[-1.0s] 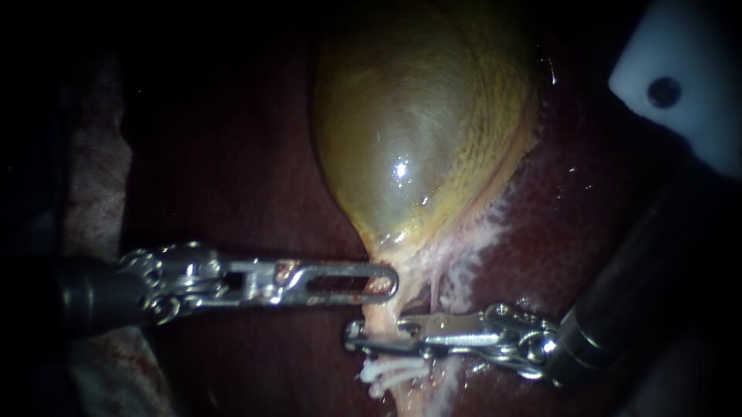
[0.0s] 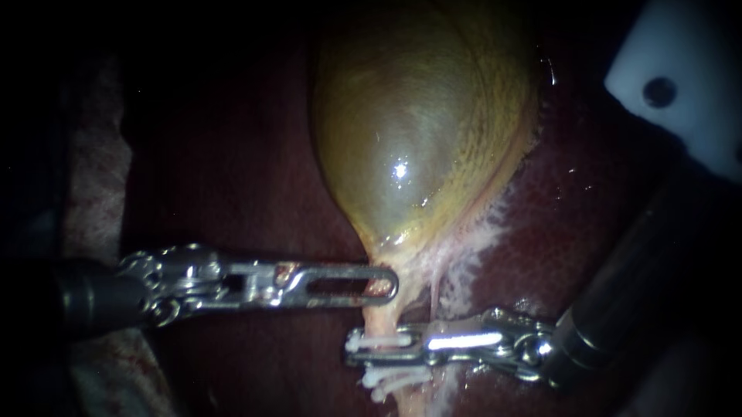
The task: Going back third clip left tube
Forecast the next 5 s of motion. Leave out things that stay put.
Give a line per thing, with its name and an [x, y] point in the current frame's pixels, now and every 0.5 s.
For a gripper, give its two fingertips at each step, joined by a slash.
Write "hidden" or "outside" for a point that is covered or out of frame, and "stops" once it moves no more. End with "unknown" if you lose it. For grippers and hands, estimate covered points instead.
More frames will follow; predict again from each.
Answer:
right gripper: [350, 337]/[345, 354] [349, 335]/[345, 364] [345, 329]/[341, 366] [347, 326]/[344, 366] [352, 329]/[349, 366] [356, 332]/[349, 371] [358, 332]/[351, 373] [366, 331]/[361, 373] [379, 329]/[376, 373] [402, 320]/[398, 365] [425, 320]/[424, 363]

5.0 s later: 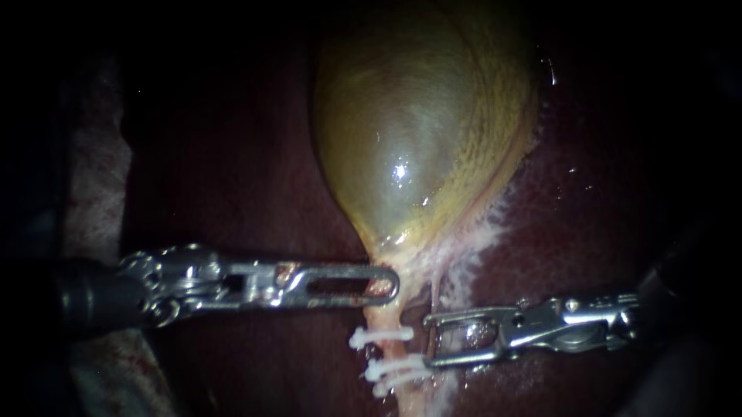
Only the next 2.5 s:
white surgical clip: [381, 336] [381, 336] [383, 336] [389, 336] [402, 334] [418, 332]
left gripper: [399, 285]/[394, 280] [399, 285]/[394, 280] [400, 285]/[395, 281] [407, 288]/[402, 283] [420, 288]/[415, 283] [438, 287]/[433, 283]
right gripper: [425, 320]/[424, 363] [459, 282]/[455, 338] [476, 262]/[470, 323] stops

